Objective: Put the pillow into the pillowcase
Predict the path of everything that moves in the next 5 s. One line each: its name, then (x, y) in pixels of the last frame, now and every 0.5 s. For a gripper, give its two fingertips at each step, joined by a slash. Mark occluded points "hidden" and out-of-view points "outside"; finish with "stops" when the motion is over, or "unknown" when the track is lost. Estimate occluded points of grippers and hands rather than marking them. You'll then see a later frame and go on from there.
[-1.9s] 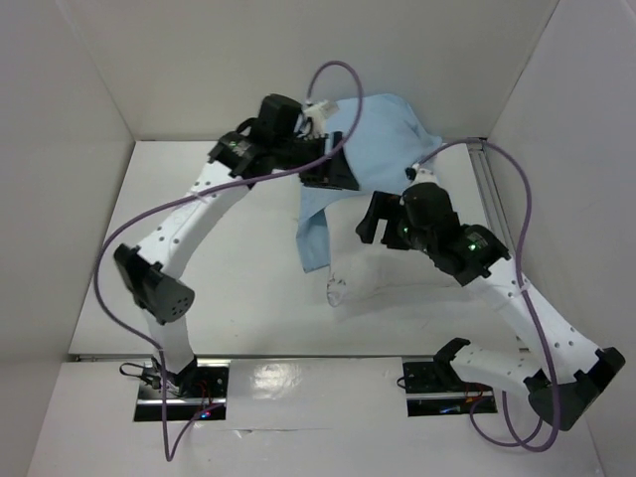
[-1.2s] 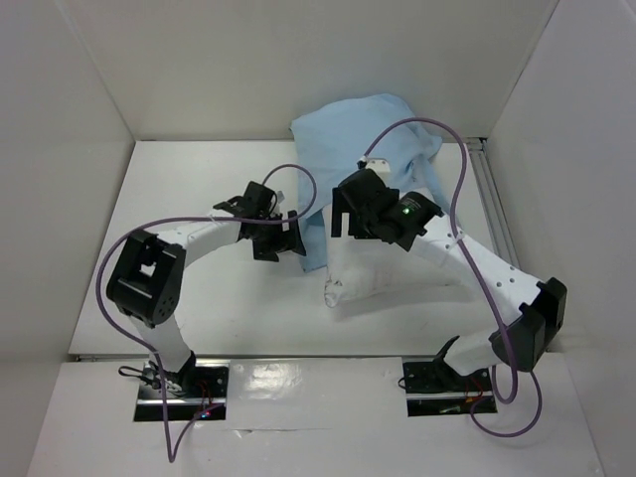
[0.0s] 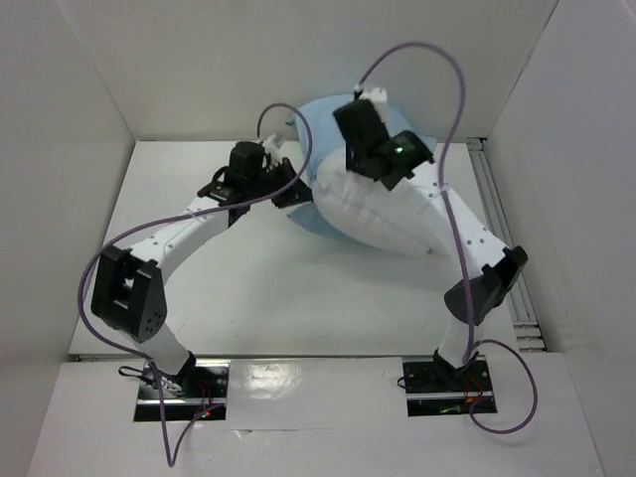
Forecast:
white pillow: (370, 183) (352, 202) (315, 218) (309, 221) (308, 222) (308, 222) (298, 233) (280, 254) (255, 260) (283, 213) (301, 223)
light blue pillowcase: (358, 163) (343, 191) (291, 188) (274, 188) (271, 188) (271, 188) (261, 213) (243, 257) (216, 263) (255, 193) (286, 194)
robot's left gripper: (318, 198)/(318, 198) (309, 257)/(309, 257) (278, 275)/(294, 273) (257, 247)/(280, 244) (288, 198)/(316, 203) (290, 193)/(309, 201) (314, 192)/(314, 192) (339, 184)/(339, 184) (331, 215)/(331, 215) (330, 193)/(330, 193) (317, 189)/(338, 194)
robot's right gripper: (363, 157)/(363, 157) (334, 214)/(334, 214) (323, 240)/(323, 240) (308, 232)/(342, 225) (391, 220)/(420, 234) (371, 248)/(393, 267) (352, 241)/(352, 241) (349, 172)/(349, 172) (335, 256)/(335, 256) (346, 239)/(346, 239) (349, 262)/(375, 268)

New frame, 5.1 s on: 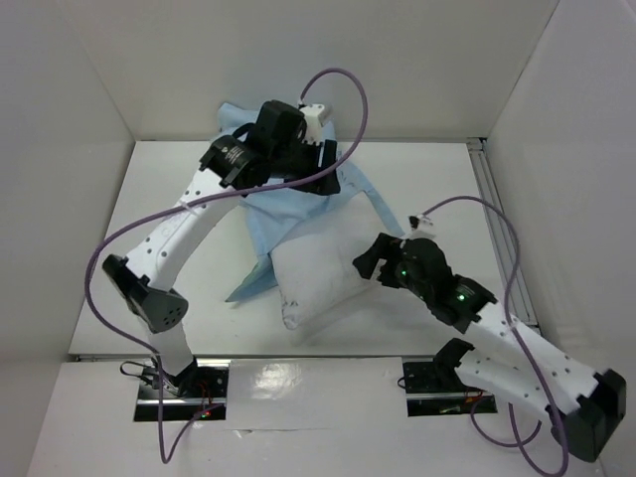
white pillow: (303, 225) (295, 225) (270, 225) (269, 225) (270, 223) (285, 201) (312, 210) (332, 215) (346, 220) (356, 218) (389, 212)
light blue pillowcase: (290, 194) (282, 194) (274, 199) (277, 201) (279, 199) (302, 170) (339, 199) (357, 202) (370, 205) (374, 203) (390, 199)
robot's left gripper: (319, 185)/(340, 190) (318, 211)/(338, 218) (274, 221)/(295, 226) (264, 267)/(298, 275) (290, 276)/(291, 276) (297, 190)/(297, 190) (303, 245)/(303, 245) (332, 242)/(363, 246) (238, 200)/(264, 193) (259, 246)/(270, 241) (267, 260)/(289, 254)
robot's right gripper: (355, 260)/(380, 267) (366, 230)/(397, 242) (298, 255)/(300, 255) (340, 226)/(368, 230) (340, 241)/(354, 242) (326, 183)/(326, 183) (364, 265)/(364, 265) (381, 266)/(395, 268) (332, 243)/(365, 243) (328, 249)/(329, 249) (380, 233)/(413, 239)

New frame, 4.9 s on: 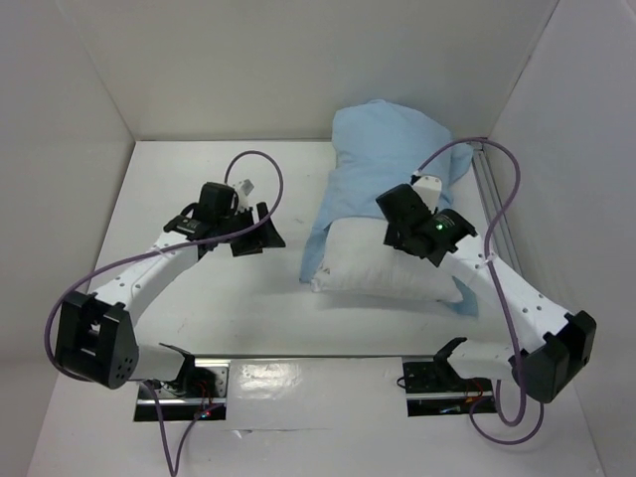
white pillow: (389, 212) (390, 212) (394, 211) (397, 207) (397, 191) (376, 203) (359, 214) (357, 212) (349, 213) (339, 215) (303, 216)
light blue pillowcase: (390, 199) (392, 199) (394, 200) (395, 203) (393, 200) (371, 213) (354, 224) (350, 226) (343, 229) (334, 232) (298, 229)
robot's left gripper: (263, 251)/(285, 245) (279, 279)/(303, 276) (296, 266)/(316, 264) (312, 259)/(327, 258) (332, 258)/(332, 258) (299, 226)/(299, 226) (286, 284)/(286, 284) (271, 246)/(287, 249) (273, 201)/(297, 193) (316, 192)/(316, 192) (257, 179)/(257, 179)
robot's right gripper: (394, 235)/(412, 239) (331, 241)/(369, 241) (366, 255)/(366, 255) (376, 247)/(376, 247) (374, 233)/(374, 233) (347, 187)/(347, 187) (334, 228)/(334, 228) (323, 250)/(349, 243) (365, 209)/(403, 215) (388, 219)/(403, 223) (322, 227)/(322, 227)

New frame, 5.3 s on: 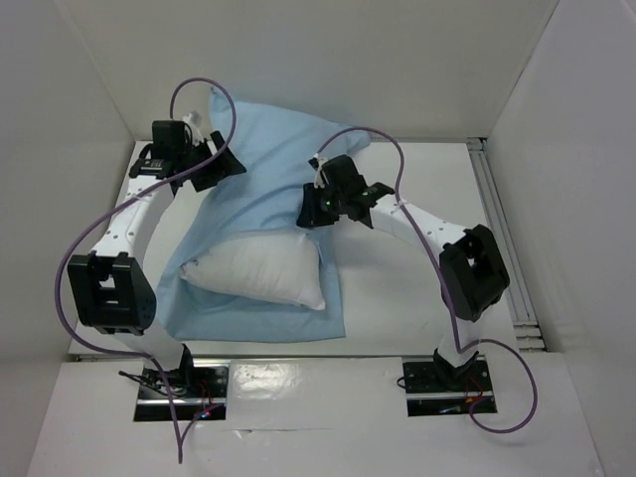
white pillow: (270, 216) (263, 216) (271, 211) (279, 205) (287, 200) (300, 207) (304, 209) (303, 209) (302, 209) (304, 218) (306, 232)
light blue pillowcase: (263, 225) (257, 225) (272, 222) (286, 220) (301, 218) (307, 226) (307, 226) (307, 226) (306, 226) (307, 232) (309, 244)
robot's left gripper: (223, 180)/(245, 169) (249, 191)/(277, 197) (263, 274)/(293, 286) (274, 265)/(274, 265) (303, 212)/(303, 212) (335, 240)/(336, 241) (331, 236)/(345, 245) (286, 226)/(308, 240) (294, 213)/(294, 213) (303, 257)/(303, 257) (318, 272)/(318, 272)
robot's right gripper: (297, 225)/(303, 224) (330, 209)/(358, 210) (326, 278)/(354, 276) (327, 272)/(327, 272) (345, 228)/(345, 228) (402, 264)/(402, 264) (391, 252)/(409, 258) (383, 250)/(405, 257) (384, 250)/(406, 257) (376, 254)/(396, 260) (344, 287)/(362, 298)

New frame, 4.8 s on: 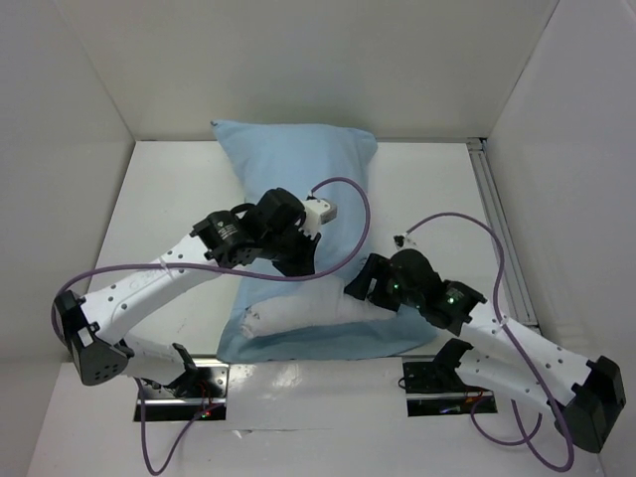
white pillow: (306, 232) (306, 232) (307, 232) (309, 232) (282, 222) (258, 216) (252, 216) (251, 216) (252, 212) (253, 203) (249, 198)
light blue pillowcase: (309, 244) (310, 244) (311, 245) (313, 245) (293, 233) (262, 226) (256, 226) (255, 226) (252, 223) (244, 218) (238, 213)
robot's left gripper: (314, 273)/(314, 273) (315, 258)/(326, 266) (248, 173)/(281, 175) (270, 189)/(270, 189) (212, 210)/(236, 200) (260, 183)/(289, 185) (346, 217)/(371, 236) (337, 221)/(343, 227) (321, 184)/(321, 184) (303, 182)/(303, 182) (300, 176)/(300, 176)
robot's right gripper: (345, 289)/(366, 297) (358, 245)/(381, 256) (343, 257)/(377, 256) (349, 271)/(353, 270) (346, 193)/(348, 193) (378, 170)/(404, 181) (407, 228)/(429, 246) (410, 240)/(431, 259) (395, 232)/(415, 247) (325, 214)/(340, 219) (309, 227)/(330, 236)

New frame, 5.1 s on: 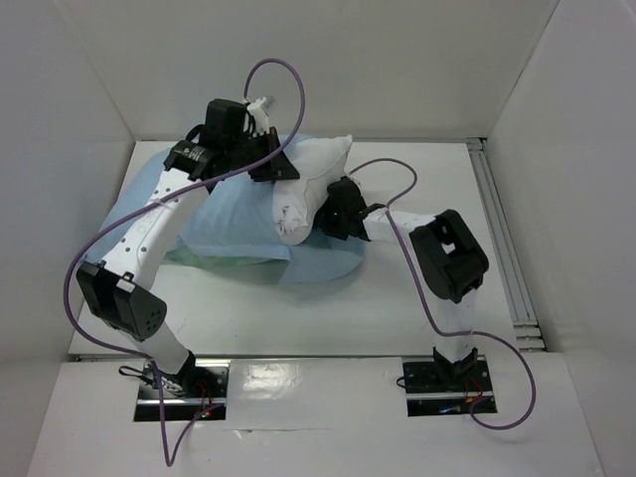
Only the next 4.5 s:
white pillow: (248, 198) (241, 196) (259, 195) (262, 192) (265, 189) (266, 187) (265, 186) (265, 185) (269, 188) (270, 190)
light blue pillowcase: (237, 213) (232, 210) (251, 209) (255, 206) stops
robot's left gripper: (298, 174)/(298, 174) (277, 171)/(277, 171) (283, 180)/(283, 180) (288, 183)/(288, 183) (293, 192)/(293, 192) (294, 187)/(294, 187) (291, 184)/(291, 184) (292, 183)/(292, 183) (301, 195)/(301, 195) (301, 192)/(301, 192)
robot's right gripper: (309, 225)/(327, 232) (336, 211)/(336, 211) (377, 220)/(377, 220) (387, 220)/(392, 223) (354, 228)/(363, 232) (322, 247)/(342, 254) (335, 250)/(335, 250) (353, 247)/(353, 247) (398, 207)/(398, 207) (345, 240)/(360, 244)

